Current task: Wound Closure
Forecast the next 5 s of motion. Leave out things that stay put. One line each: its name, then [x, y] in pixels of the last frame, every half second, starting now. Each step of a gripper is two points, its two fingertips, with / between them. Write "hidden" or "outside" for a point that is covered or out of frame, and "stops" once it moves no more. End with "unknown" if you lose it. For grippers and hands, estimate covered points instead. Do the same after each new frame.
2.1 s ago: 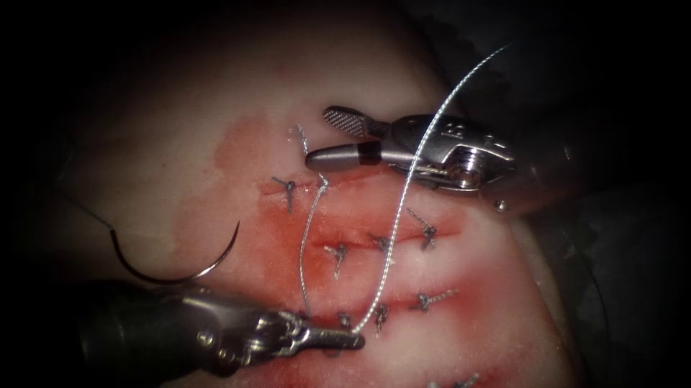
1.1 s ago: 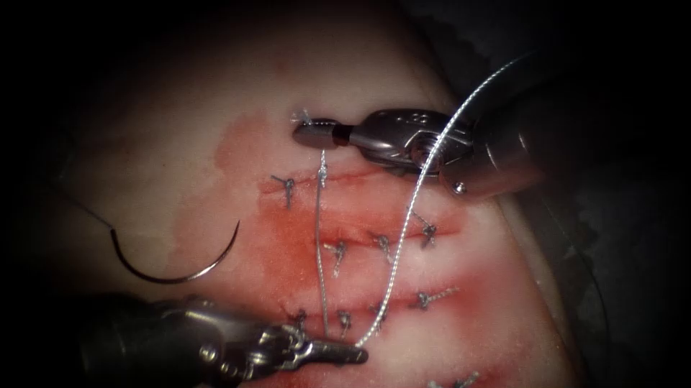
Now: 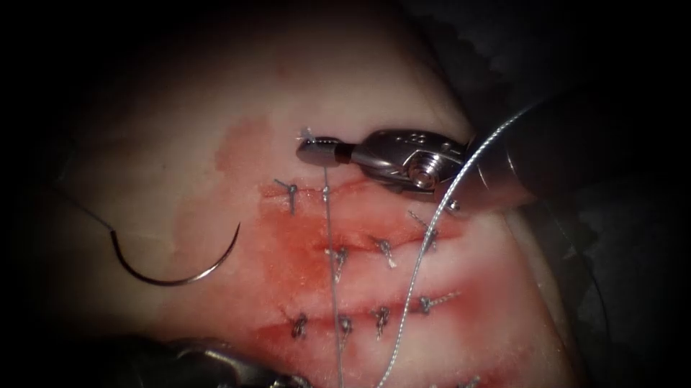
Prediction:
braided suture thread: [421, 248] [412, 210] [404, 172] [395, 135] [357, 99] [310, 102] [298, 119] [297, 124] [283, 124] stops
frayed suture tail: [312, 142] [306, 142] [301, 141] [295, 140] stops
left gripper: outside outside outside [391, 180]/[388, 186] [370, 94]/[368, 101] [320, 78]/[318, 83] [296, 142]/[295, 148] [297, 181]/[296, 187] [284, 178]/[283, 183] [281, 179]/[280, 184] [294, 183]/[293, 189]
right gripper: [297, 153]/[300, 144] [303, 143]/[313, 123] [310, 133]/[327, 101] [316, 123]/[340, 80] [284, 165]/[286, 156] [267, 181]/[269, 174] [278, 120]/[283, 111] [282, 106]/[290, 97] [275, 126]/[294, 110] [281, 129]/[298, 116] [279, 136]/[303, 121]

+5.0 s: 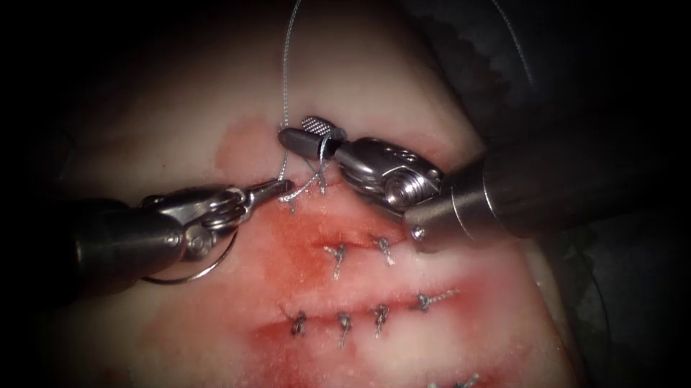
braided suture thread: [286, 124] [285, 124] [284, 118] [284, 110] [283, 102] [297, 96] [312, 90] [320, 90] [317, 92] stops
frayed suture tail: [293, 142] [293, 144] [300, 147] [308, 150] [316, 153] [324, 183] [318, 202] [300, 204] [297, 212] [295, 219] [298, 223]
left gripper: [294, 183]/[293, 189] [294, 183]/[293, 189] [293, 159]/[292, 164] [292, 125]/[291, 131] [292, 92]/[290, 97] [296, 49]/[294, 55] [311, 20]/[309, 26] [327, 17]/[325, 23] [325, 23]/[323, 28] stops
right gripper: [279, 136]/[303, 121] [279, 138]/[299, 125] [289, 146]/[304, 135] [303, 156]/[312, 147] [316, 167]/[321, 160] [319, 191]/[323, 184] [315, 207]/[317, 200] [304, 212]/[306, 205] [301, 221]/[303, 213] [299, 229]/[302, 221] [303, 232]/[305, 225]

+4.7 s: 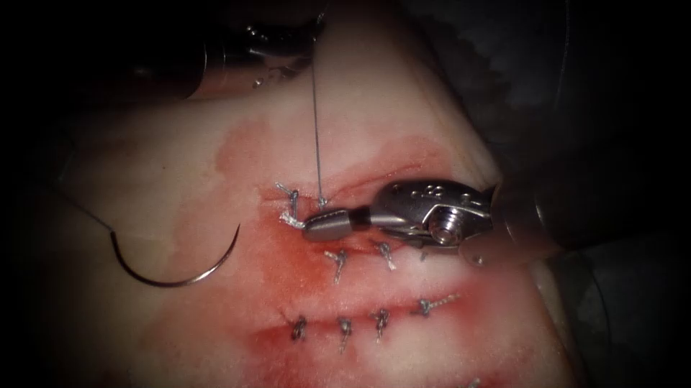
braided suture thread: [315, 97] [316, 97] [301, 98] [292, 97] [323, 97] [341, 97] [340, 97] [341, 97] [339, 93] [331, 83] [274, 65]
frayed suture tail: [297, 222] [298, 224] [313, 231] [336, 236] stops
left gripper: [324, 26]/[322, 31] [325, 26]/[323, 31] [334, 16]/[331, 22] [347, 2]/[344, 8] outside outside outside outside outside outside outside
right gripper: [302, 232]/[304, 224] [303, 233]/[306, 225] [334, 236]/[336, 209] [366, 221]/[374, 170] [333, 192]/[353, 150] [305, 181]/[328, 138] [283, 174]/[306, 135] [263, 169]/[287, 131] [262, 159]/[282, 131] [277, 142]/[283, 132] [320, 148]/[347, 111]

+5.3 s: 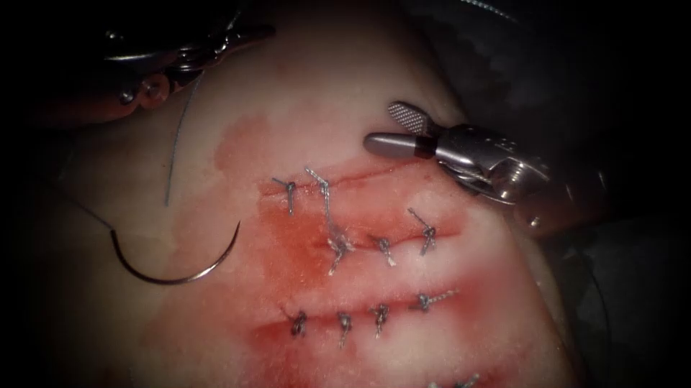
braided suture thread: [225, 48] [308, 50] [308, 51] [308, 52] [310, 54] [311, 56] [311, 61] [311, 62] [311, 64] stops
frayed suture tail: [336, 236] [336, 236] [336, 236] [336, 236] [336, 236] [336, 236] [347, 227] [349, 230] [354, 213] [347, 157] [341, 132]
left gripper: [274, 29]/[272, 34] [172, 96]/[168, 100] outside [284, 233]/[274, 330] [335, 178]/[304, 248] [353, 176]/[322, 231] [352, 186]/[334, 225] [358, 194]/[342, 235] [353, 204]/[348, 220] [351, 161]/[350, 168] [349, 138]/[349, 144]
right gripper: [364, 141]/[390, 106] [360, 155]/[387, 116] [358, 160]/[384, 121] [357, 162]/[382, 122] [350, 166]/[377, 126] [352, 169]/[378, 129] [359, 169]/[385, 128] [364, 169]/[389, 129] [373, 161]/[399, 120] [379, 158]/[405, 118] [358, 174]/[384, 134]

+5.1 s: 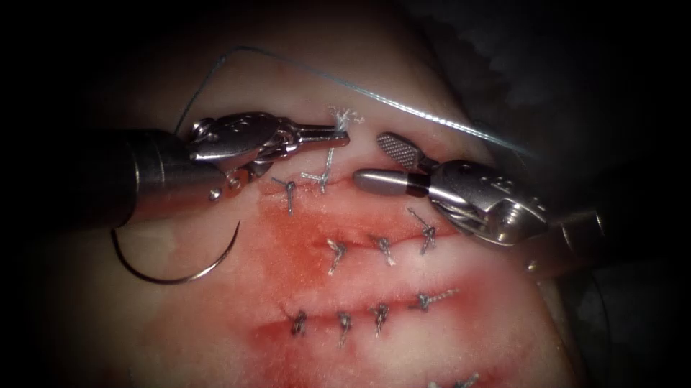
braided suture thread: [311, 69] [311, 67] [311, 71] [311, 68] [310, 59] [308, 50] [305, 41] [304, 36] [304, 33] stops
right gripper: [353, 178]/[378, 138] [338, 176]/[362, 139] [350, 177]/[372, 141] [340, 180]/[362, 143] [310, 182]/[332, 145] [292, 179]/[314, 145] [274, 177]/[297, 145] [267, 174]/[289, 145] [269, 172]/[287, 145] [271, 167]/[285, 145] [272, 157]/[280, 144]

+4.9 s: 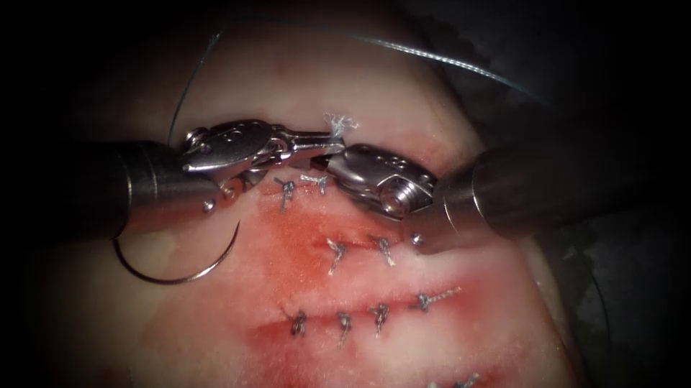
curved suture needle: [176, 265] [176, 265] [176, 265] [176, 265] [176, 265] [176, 265] [176, 265] [176, 265] [175, 261] [195, 219] [238, 205]
braided suture thread: [304, 30] [304, 26] [304, 30] [294, 34] [283, 47] [277, 51] [276, 49] [275, 51] [273, 53] [274, 59] [289, 72]
frayed suture tail: [336, 134] [335, 130] [302, 107] [237, 210] [158, 316] [123, 354] [119, 345] stops
left gripper: [344, 141]/[343, 149] [342, 139]/[341, 147] [309, 113]/[309, 121] [240, 194]/[238, 228] [157, 258]/[153, 333] [115, 258]/[110, 351] [101, 216]/[95, 310] [154, 240]/[150, 307] [179, 269]/[177, 299] [199, 235]/[193, 251] [241, 217]/[231, 234]
right gripper: [273, 154]/[280, 144] [267, 167]/[283, 141] [326, 164]/[345, 126] [377, 110]/[398, 73] [380, 92]/[405, 57] [376, 88]/[403, 53] [369, 92]/[394, 57] [356, 101]/[381, 66] [348, 106]/[372, 71] [346, 101]/[372, 70] [338, 137]/[357, 110]

